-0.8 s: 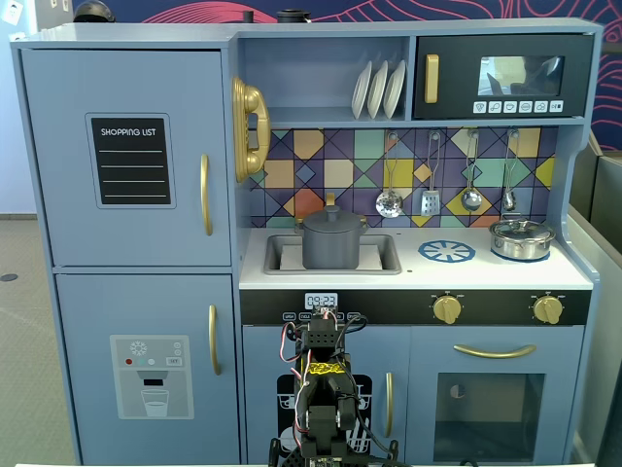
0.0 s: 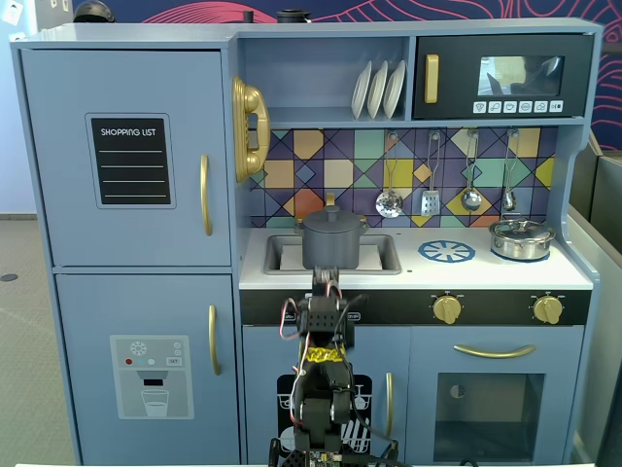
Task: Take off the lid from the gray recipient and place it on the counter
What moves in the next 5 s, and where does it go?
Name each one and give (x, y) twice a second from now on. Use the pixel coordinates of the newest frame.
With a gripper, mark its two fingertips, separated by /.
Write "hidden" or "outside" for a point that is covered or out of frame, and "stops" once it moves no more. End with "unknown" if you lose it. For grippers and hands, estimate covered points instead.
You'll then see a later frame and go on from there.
gray pot lid: (331, 220) (331, 220) (331, 220) (331, 220) (331, 220) (331, 220) (331, 219) (346, 212) (360, 206) (399, 217) (436, 235)
black robot gripper: (330, 283)/(324, 283) (335, 247)/(321, 248) (341, 217)/(321, 219) (353, 213)/(327, 216) (356, 210)/(328, 213) (348, 209)/(328, 212) (337, 209)/(327, 210) (351, 202)/(341, 203) (366, 195)/(355, 196) (405, 205)/(395, 206) (442, 222)/(432, 223)

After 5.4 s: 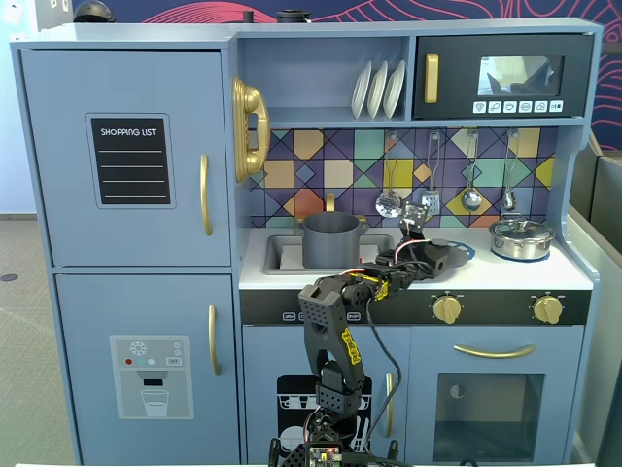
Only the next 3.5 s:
black robot gripper: (444, 244)/(434, 244) (446, 253)/(435, 252) (447, 251)/(429, 247) (423, 230)/(403, 229) (378, 273)/(363, 272) (332, 316)/(323, 316) stops

